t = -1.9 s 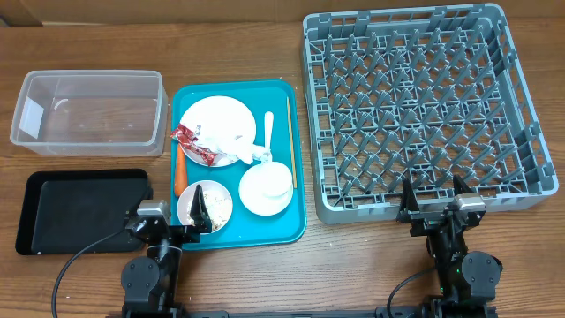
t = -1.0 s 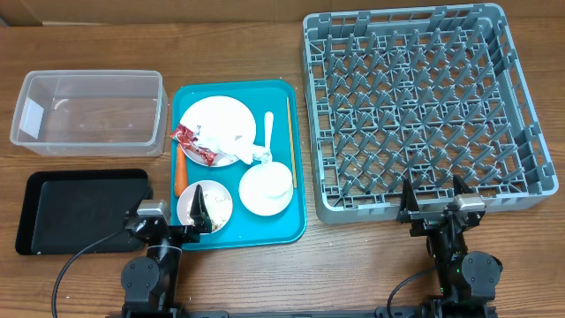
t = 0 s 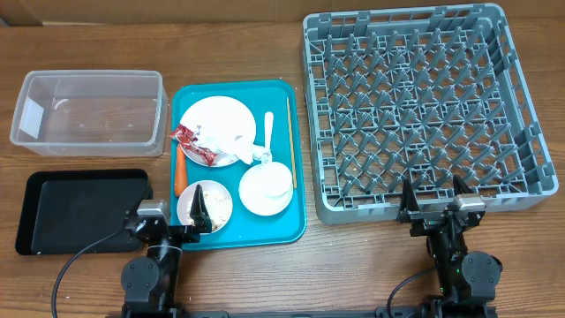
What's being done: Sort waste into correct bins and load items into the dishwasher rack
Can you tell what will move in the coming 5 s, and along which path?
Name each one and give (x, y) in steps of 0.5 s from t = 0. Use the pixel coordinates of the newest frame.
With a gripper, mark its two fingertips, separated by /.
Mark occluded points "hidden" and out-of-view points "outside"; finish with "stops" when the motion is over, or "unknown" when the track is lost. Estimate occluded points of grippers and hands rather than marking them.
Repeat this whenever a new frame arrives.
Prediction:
robot's left gripper: (152, 188)/(197, 186) (152, 188)/(197, 186) (152, 188)/(197, 186) (152, 188)/(197, 186) (157, 186)/(202, 186) (117, 190)/(176, 197) (91, 188)/(160, 194) (165, 173)/(202, 164) (180, 155)/(194, 151) (189, 136)/(193, 135) (184, 141)/(195, 136)

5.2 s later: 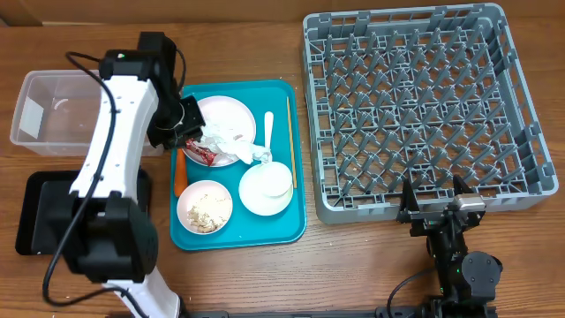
red wrapper: (193, 144) (194, 145) (194, 146) (194, 146) (196, 147) (196, 147) (197, 148) (199, 150) (186, 117) (148, 99) (76, 116)
robot's left gripper: (187, 146)/(199, 141) (194, 159)/(206, 153) (196, 156)/(210, 149) (194, 155)/(208, 149) (200, 154)/(214, 149) (197, 154)/(212, 148) (195, 154)/(209, 149) (202, 156)/(202, 156) (185, 123)/(185, 123) (149, 102)/(149, 102) (79, 119)/(79, 119)

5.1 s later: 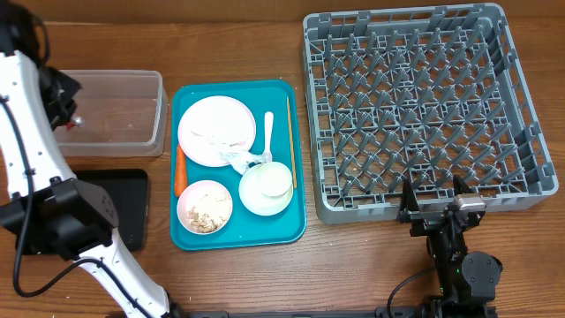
red wrapper: (62, 119) (64, 125) (65, 130) (69, 142) stops
robot's left gripper: (68, 123)/(68, 123) (75, 130)/(75, 130) (70, 135)/(70, 135) (64, 152)/(74, 128) (37, 103)/(54, 76) (140, 87)/(168, 69) (213, 95)/(245, 87) (215, 135)/(244, 129) (230, 154)/(254, 142) (235, 168)/(254, 158) (235, 166)/(254, 155)

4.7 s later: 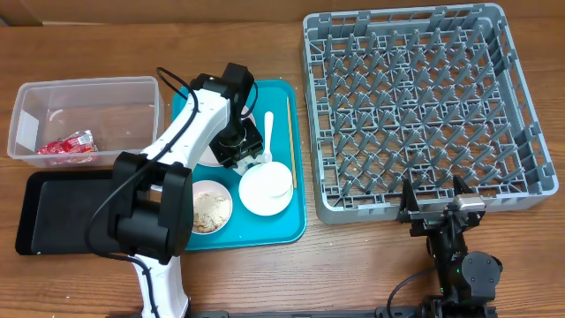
twisted white napkin: (244, 159) (244, 159) (239, 158) (237, 133) (148, 99) (100, 110) (103, 135) (101, 133) stops
robot's left gripper: (237, 166)/(253, 157) (235, 165)/(252, 155) (239, 163)/(243, 161) (233, 132)/(234, 132) (147, 101)/(148, 101) (97, 113)/(98, 113) (88, 128)/(101, 115) (101, 109)/(115, 96) (191, 108)/(211, 100) (223, 126)/(244, 121) (225, 136)/(249, 130)

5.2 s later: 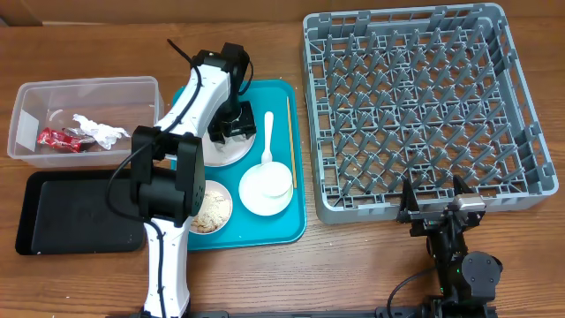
crumpled white napkin: (225, 138) (219, 132) (181, 109) (124, 113) (124, 119) (137, 133) stops
robot's left gripper: (224, 141)/(246, 136) (231, 139)/(231, 139) (187, 98)/(187, 98) (133, 100)/(133, 99) (134, 107)/(134, 107) (125, 118)/(143, 110) (139, 102)/(145, 99) (219, 109)/(219, 109) (213, 154)/(213, 154) (194, 164)/(194, 164) (207, 197)/(207, 197)

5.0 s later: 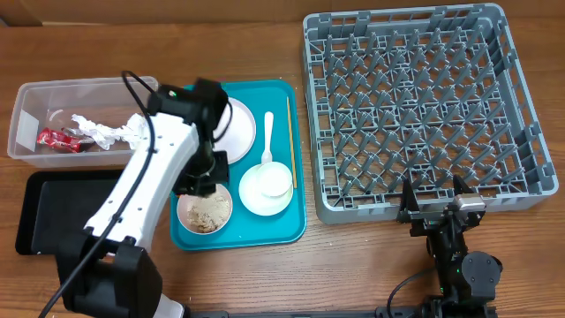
robot's left gripper: (207, 197)/(207, 197) (222, 212)/(222, 212) (202, 204)/(202, 204) (185, 190)/(185, 190) (214, 203)/(214, 203) (226, 211)/(226, 211) (217, 207)/(242, 206) (218, 212)/(240, 211) stops

